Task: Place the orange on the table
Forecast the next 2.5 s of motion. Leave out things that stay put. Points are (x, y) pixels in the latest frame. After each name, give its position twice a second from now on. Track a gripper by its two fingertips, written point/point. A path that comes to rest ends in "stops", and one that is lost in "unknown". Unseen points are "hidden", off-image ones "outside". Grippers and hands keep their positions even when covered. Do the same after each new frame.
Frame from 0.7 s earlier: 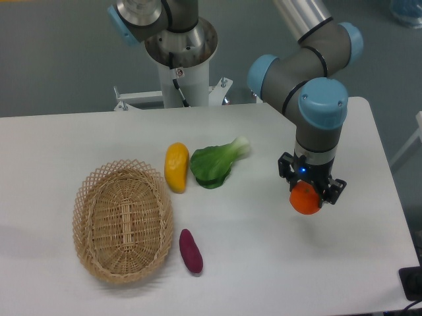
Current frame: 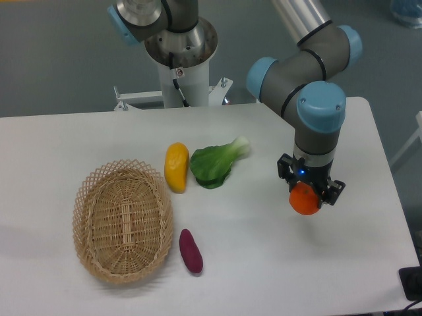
orange: (305, 199) (298, 201) (282, 212) (268, 220) (267, 223) (268, 223)
gripper: (316, 203)/(297, 193) (309, 202)/(291, 193) (291, 216)/(273, 207) (280, 226)/(250, 208) (286, 231)/(253, 214) (322, 231)/(285, 216)

